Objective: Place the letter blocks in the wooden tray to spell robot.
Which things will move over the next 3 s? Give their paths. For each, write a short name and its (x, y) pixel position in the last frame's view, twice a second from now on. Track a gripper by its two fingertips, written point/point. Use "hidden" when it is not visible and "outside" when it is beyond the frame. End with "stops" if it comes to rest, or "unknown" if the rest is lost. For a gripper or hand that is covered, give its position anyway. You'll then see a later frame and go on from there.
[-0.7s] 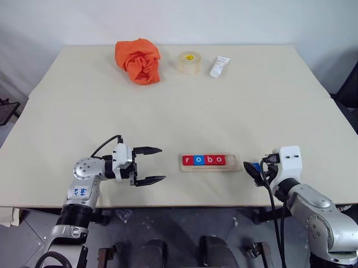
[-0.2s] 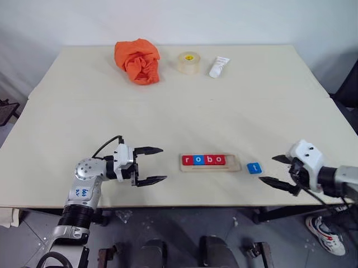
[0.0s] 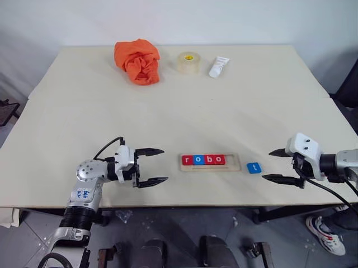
blue letter t block: (255, 168) (255, 168) (247, 164) (239, 160) (233, 159) stops
left gripper: (164, 151)/(168, 178) (163, 152)/(168, 179) (162, 152)/(167, 178) (160, 152)/(166, 177) (159, 150)/(166, 176) (159, 150)/(167, 175) (153, 144)/(163, 167)
right gripper: (268, 154)/(261, 176) (258, 159)/(257, 179) (250, 157)/(250, 173) (242, 154)/(242, 168) (236, 153)/(236, 165) (233, 147)/(235, 167) (251, 151)/(250, 170)

